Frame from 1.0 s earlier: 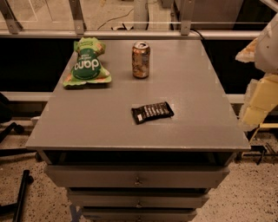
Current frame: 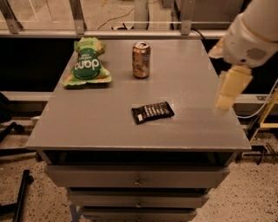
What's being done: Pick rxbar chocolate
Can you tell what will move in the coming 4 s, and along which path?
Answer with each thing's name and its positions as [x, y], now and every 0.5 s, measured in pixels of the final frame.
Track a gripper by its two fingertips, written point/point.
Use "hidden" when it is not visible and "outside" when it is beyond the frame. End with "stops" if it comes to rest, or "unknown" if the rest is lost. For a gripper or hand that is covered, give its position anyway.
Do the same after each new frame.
robot gripper: [220, 113]/[209, 55] [197, 110]/[181, 59] [179, 110]/[159, 65] [170, 120]/[149, 73] [165, 128]/[146, 83] [164, 131]/[146, 89] [160, 132]/[146, 94] [156, 128]/[146, 100] [153, 122]/[148, 107]

